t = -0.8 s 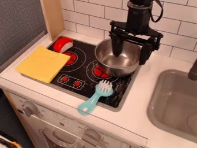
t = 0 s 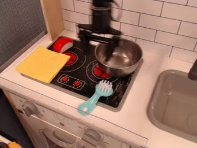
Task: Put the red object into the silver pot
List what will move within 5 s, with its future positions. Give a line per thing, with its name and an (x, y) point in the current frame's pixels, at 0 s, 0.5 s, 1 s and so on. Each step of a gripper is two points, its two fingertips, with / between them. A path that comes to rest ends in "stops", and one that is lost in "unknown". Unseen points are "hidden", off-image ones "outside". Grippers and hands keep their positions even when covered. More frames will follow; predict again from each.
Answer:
red and white toy sushi: (63, 45) (63, 45) (62, 44) (62, 44) (61, 43) (81, 32) (114, 36) (125, 54) (122, 65) (125, 69) (126, 69)
silver pot: (119, 57) (119, 57) (119, 57) (119, 57) (119, 57) (119, 57) (119, 57) (119, 57) (121, 59) (123, 62) (123, 63)
black robot gripper: (86, 53)/(107, 60) (72, 51)/(91, 57) (58, 48)/(75, 53) (48, 45)/(62, 50) (50, 46)/(63, 50) (72, 35)/(86, 39) (105, 41)/(120, 44) (116, 57)/(132, 62) (111, 68)/(130, 71) (117, 57)/(139, 65) (115, 56)/(139, 64)

